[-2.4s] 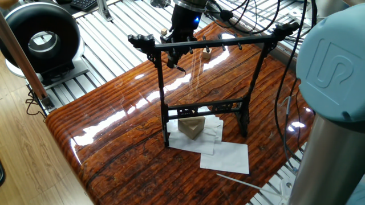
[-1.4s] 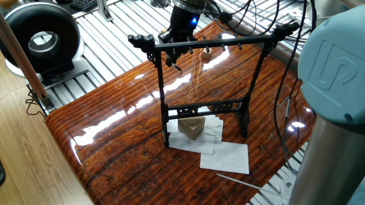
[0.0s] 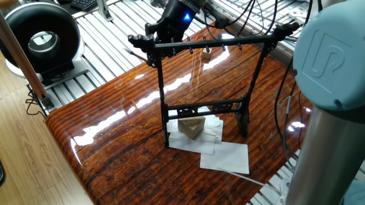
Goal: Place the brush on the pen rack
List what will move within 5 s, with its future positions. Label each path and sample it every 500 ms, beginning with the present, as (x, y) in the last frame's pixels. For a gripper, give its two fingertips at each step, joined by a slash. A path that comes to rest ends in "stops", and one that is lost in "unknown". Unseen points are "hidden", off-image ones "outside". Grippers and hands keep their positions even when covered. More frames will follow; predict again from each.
gripper: (151, 65)/(151, 65) (151, 64)/(151, 64) (151, 62)/(152, 62) (152, 60)/(152, 60) (152, 59)/(152, 59) (154, 59)/(154, 60) (155, 60)/(155, 61) (155, 61)/(155, 61) (153, 60)/(154, 60) (151, 58)/(151, 59) (145, 56)/(145, 56)

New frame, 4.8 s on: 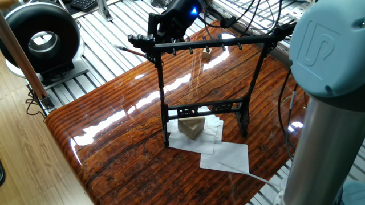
calligraphy brush: (139, 54) (136, 53) (136, 54) (139, 56) (145, 61) (152, 66) (159, 70) (166, 70) (167, 67) (164, 62) (167, 56)
gripper: (146, 57)/(147, 57) (144, 56)/(144, 56) (145, 56)/(145, 56) (150, 58)/(150, 58) (157, 63)/(157, 64) (166, 70)/(166, 70) (178, 75)/(178, 75) (186, 75)/(186, 74) (186, 70)/(186, 70) (185, 64)/(185, 64) (188, 58)/(188, 58)

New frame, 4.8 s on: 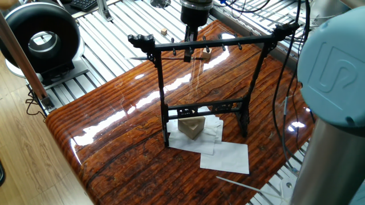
calligraphy brush: (165, 59) (171, 53) (174, 52) (176, 51) (179, 49) (183, 48) (183, 47) (182, 44) (182, 42) (185, 40) (189, 40)
gripper: (187, 61)/(187, 61) (189, 52)/(189, 52) (190, 50)/(190, 50) (195, 50)/(194, 50) (197, 46)/(197, 46) (200, 38)/(200, 38) (200, 37)/(200, 37) (199, 36)/(199, 35) (198, 34)/(198, 34) (202, 33)/(201, 33) (207, 33)/(207, 33)

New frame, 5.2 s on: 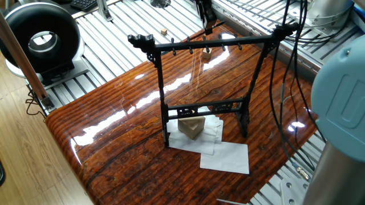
calligraphy brush: (190, 40) (192, 39) (192, 41) (191, 42) (190, 43) (190, 44) (179, 48) (174, 52) (171, 57) (169, 60) (168, 59)
gripper: (208, 34)/(208, 33) (209, 35)/(208, 34) (209, 37)/(209, 37) (208, 39)/(208, 39) (208, 40)/(208, 40) (207, 41)/(207, 41) (198, 45)/(198, 45) (193, 48)/(193, 48) (188, 57)/(188, 57) (187, 61)/(187, 61) (188, 60)/(188, 60)

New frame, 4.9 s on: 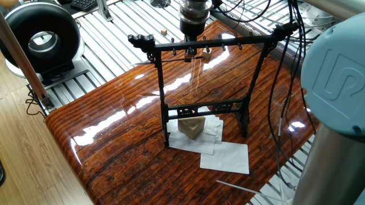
calligraphy brush: (169, 60) (167, 54) (163, 60) (158, 65) (156, 68) (155, 68) (155, 68) (155, 65) (156, 63) stops
gripper: (187, 61)/(187, 61) (183, 50)/(183, 50) (179, 55)/(178, 55) (177, 67)/(177, 66) (173, 71)/(173, 71) (171, 70)/(171, 70) (174, 68)/(174, 68) (175, 66)/(175, 66) stops

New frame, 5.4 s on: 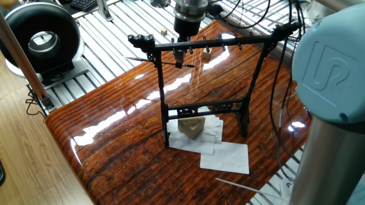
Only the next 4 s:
calligraphy brush: (160, 62) (160, 63) (158, 65) (156, 67) (155, 68) (153, 68) (150, 66) (145, 65) (151, 68)
gripper: (179, 67)/(179, 66) (179, 68)/(180, 68) (176, 71)/(176, 71) (172, 73)/(172, 73) (171, 74)/(171, 74) (170, 73)/(170, 73) (165, 70)/(165, 70) (159, 69)/(159, 69) (163, 71)/(163, 71)

